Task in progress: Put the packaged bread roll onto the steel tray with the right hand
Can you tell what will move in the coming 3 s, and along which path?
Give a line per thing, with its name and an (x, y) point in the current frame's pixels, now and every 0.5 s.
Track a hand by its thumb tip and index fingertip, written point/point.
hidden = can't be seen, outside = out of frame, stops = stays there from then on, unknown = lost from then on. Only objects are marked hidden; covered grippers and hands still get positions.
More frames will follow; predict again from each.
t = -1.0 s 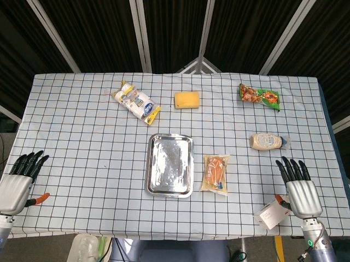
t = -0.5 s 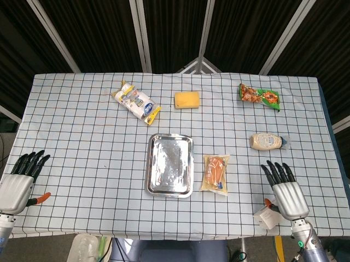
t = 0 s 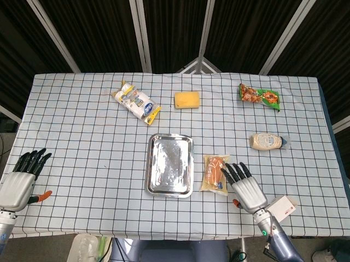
packaged bread roll: (215, 174) (216, 172) (212, 173) (210, 177) (188, 169) (178, 166) (179, 164)
right robot hand: (234, 200)/(221, 169) (225, 193)/(213, 162) (218, 190)/(209, 165) (216, 187)/(208, 167) (196, 178)/(187, 159) (185, 175)/(171, 147) (207, 177)/(196, 146)

